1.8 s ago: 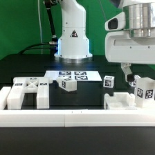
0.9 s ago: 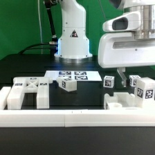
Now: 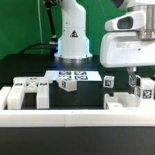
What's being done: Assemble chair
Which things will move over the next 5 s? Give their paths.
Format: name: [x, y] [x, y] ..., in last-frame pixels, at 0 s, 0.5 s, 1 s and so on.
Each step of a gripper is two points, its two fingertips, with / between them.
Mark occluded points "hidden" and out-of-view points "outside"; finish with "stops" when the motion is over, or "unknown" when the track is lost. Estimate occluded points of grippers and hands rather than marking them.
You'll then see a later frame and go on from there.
gripper: [139, 86]/[152, 85] [138, 85]/[151, 86] [141, 85]/[151, 87] [141, 84]/[152, 87] [133, 83]/outside [130, 85]/outside [131, 85]/outside [134, 86]/outside [139, 85]/[152, 85] [142, 84]/[153, 86] [145, 84]/[153, 86]

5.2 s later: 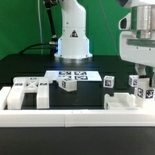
white chair leg: [145, 94] [144, 95] [144, 95] [144, 95] [143, 95] [142, 95] [138, 95] [135, 95] stops
white chair seat: [129, 104] [128, 104] [128, 104] [128, 104] [128, 104] [127, 104] [123, 103] [120, 103] stops
gripper: [145, 84]/[153, 86] [138, 83]/outside [134, 84]/outside [131, 86]/outside [134, 86]/[153, 85] [137, 86]/[150, 86] [131, 84]/[144, 86] [124, 81]/[153, 84] [117, 71]/[147, 72] [117, 71]/[147, 73] [99, 66]/[126, 66]

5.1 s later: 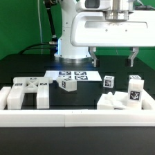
gripper: [99, 67]/[126, 66] [90, 69]/[109, 67] [87, 70]/[106, 68] [78, 73]/[95, 71] [72, 74]/[90, 72] [63, 75]/[82, 73] [65, 75]/[84, 71] [58, 74]/[77, 72] [58, 76]/[76, 74] [61, 79]/[79, 77] [61, 78]/[79, 76]

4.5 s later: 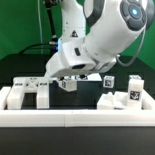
white chair leg: [67, 84] [67, 84] [67, 84] [67, 84] [67, 84] [67, 84] [66, 84] [69, 77] [71, 68] [70, 64] [72, 59]
gripper: [61, 79]/[79, 77] [61, 78]/[79, 76] [62, 79]/[80, 76] [62, 80]/[80, 77] [60, 85]/[78, 82] [60, 86]/[77, 83] [64, 85]/[72, 84] [66, 79]/[74, 78] [69, 66]/[78, 65] [68, 67]/[76, 66] [70, 57]/[79, 57]

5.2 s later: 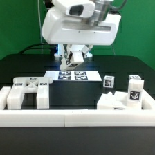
white chair leg: [72, 61] [73, 58] [77, 58] [88, 59] [96, 60] [101, 69] [97, 73] [97, 73] [104, 75] [109, 78] [104, 80]
gripper: [69, 58]/[79, 58] [72, 50]/[82, 50] [71, 52]/[81, 52] [91, 53]/[101, 53] [91, 55]/[102, 55] [97, 66]/[109, 64] [90, 67]/[102, 67] [91, 65]/[104, 65] [93, 69]/[105, 69] [102, 71]/[115, 70] [98, 72]/[110, 72]

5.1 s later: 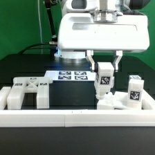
white chair leg: [135, 95] [135, 95] [135, 95] [135, 95] [135, 95] [135, 95] [133, 94] [131, 93] [129, 93] stops
white chair seat: [120, 103] [120, 103] [120, 103] [120, 103] [120, 103] [120, 103] [118, 102] [115, 102] [112, 102] stops
white chair leg: [104, 80] [105, 81] [100, 82] [103, 82] [105, 83] [108, 85] [105, 87] [103, 89] [103, 89] [100, 89] [100, 89]
gripper: [97, 72]/[110, 72] [98, 73]/[111, 73] [92, 74]/[105, 74] [95, 75]/[107, 74] [99, 75]/[111, 75] [101, 77]/[114, 77] [101, 81]/[113, 81] [97, 81]/[110, 82] [97, 81]/[109, 82] [88, 80]/[114, 82] [84, 74]/[112, 75]

